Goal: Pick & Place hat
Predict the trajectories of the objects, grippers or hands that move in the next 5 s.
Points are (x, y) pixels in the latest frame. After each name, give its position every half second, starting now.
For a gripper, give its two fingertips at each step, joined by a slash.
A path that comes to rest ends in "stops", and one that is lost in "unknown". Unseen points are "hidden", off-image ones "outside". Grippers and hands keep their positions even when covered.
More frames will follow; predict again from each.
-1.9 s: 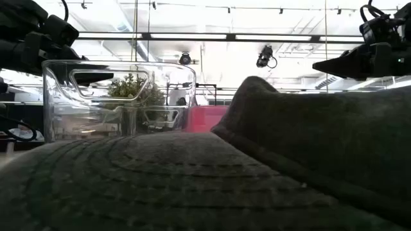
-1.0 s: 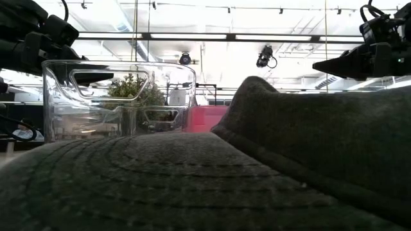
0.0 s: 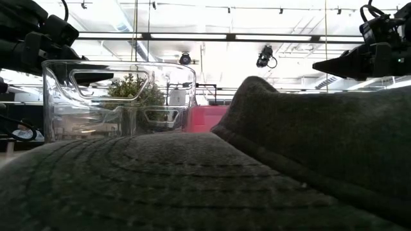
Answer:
robot's right gripper: (315, 68)/(313, 68) (315, 68)/(313, 68) (315, 68)/(313, 68) (315, 68)/(313, 68) (315, 68)/(313, 68) (315, 68)/(313, 67) (332, 3)/(328, 13) outside outside outside outside

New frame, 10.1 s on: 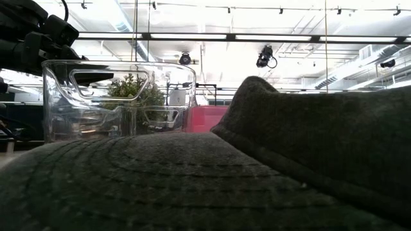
reddish-brown cap: hidden hidden hidden hidden (403, 31) (347, 22) (301, 35) (279, 48) (262, 60) (263, 64) (265, 69)
robot's right gripper: outside outside outside outside outside outside (294, 4)/(294, 4) (270, 34)/(270, 34) (259, 39)/(259, 39) (259, 41)/(259, 41) (264, 46)/(263, 46)

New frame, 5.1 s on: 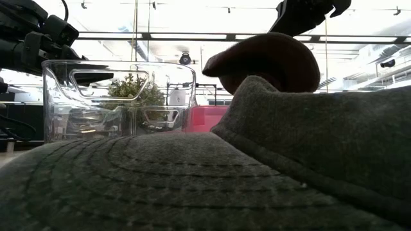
gray stitched baseball cap: (241, 167) (241, 167) (241, 167) (241, 167) (241, 167) (234, 166) (225, 165) (225, 165) (225, 164) (224, 170) (249, 95)
reddish-brown cap: (266, 71) hidden hidden hidden hidden hidden hidden hidden hidden hidden (275, 154)
robot's right gripper: (264, 47)/(264, 47) (267, 47)/(264, 47) (305, 7)/(283, 16) (310, 4)/(275, 8) (302, 62)/(259, 56) (273, 117)/(231, 96) (269, 103)/(227, 81) (272, 114)/(230, 88) (254, 105)/(215, 77) (226, 165)/(193, 136) (219, 92)/(217, 90)

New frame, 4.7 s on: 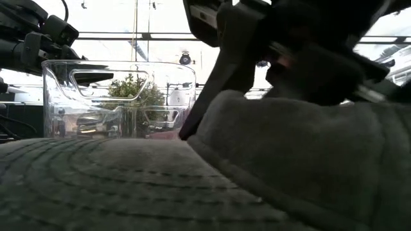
gray stitched baseball cap: (223, 173) (266, 44) (265, 70) (264, 95) (266, 113) (269, 125) (274, 129) (278, 127) (282, 127) (285, 133) (286, 136)
reddish-brown cap: hidden (275, 154) (275, 154) (275, 154) (276, 154) (277, 155) (281, 155) (287, 156) (292, 157) (294, 157) (295, 157)
pink plastic bin: (276, 139) (276, 139) (276, 139) (276, 139) (277, 139) (278, 140) (282, 140) (288, 140) (293, 141) (295, 141) (296, 141)
robot's right gripper: (218, 149)/(202, 136) (218, 9)/(217, 8) (255, 9)/(255, 9) (256, 71)/(256, 71) (256, 114)/(256, 114) (258, 128)/(258, 127) (265, 126)/(263, 119) (265, 102)/(263, 92) (228, 83)/(226, 78) (243, 133)/(240, 130) (243, 105)/(240, 105)

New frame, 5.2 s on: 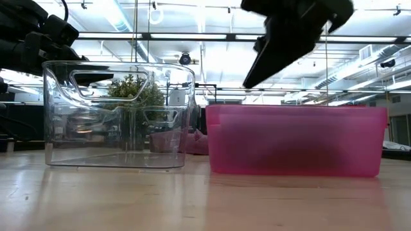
dark gray cap: hidden hidden hidden hidden hidden hidden hidden (279, 100) (283, 75) (290, 82) (294, 116)
robot's right gripper: (253, 83)/(249, 85) (274, 73)/(273, 73) (278, 101)/(287, 100) (273, 111)/(284, 112) (269, 133)/(281, 135) (272, 136)/(277, 137) (274, 128)/(274, 128) (273, 82)/(273, 82) (292, 58)/(292, 58) (303, 63)/(303, 63) (290, 103)/(290, 103)

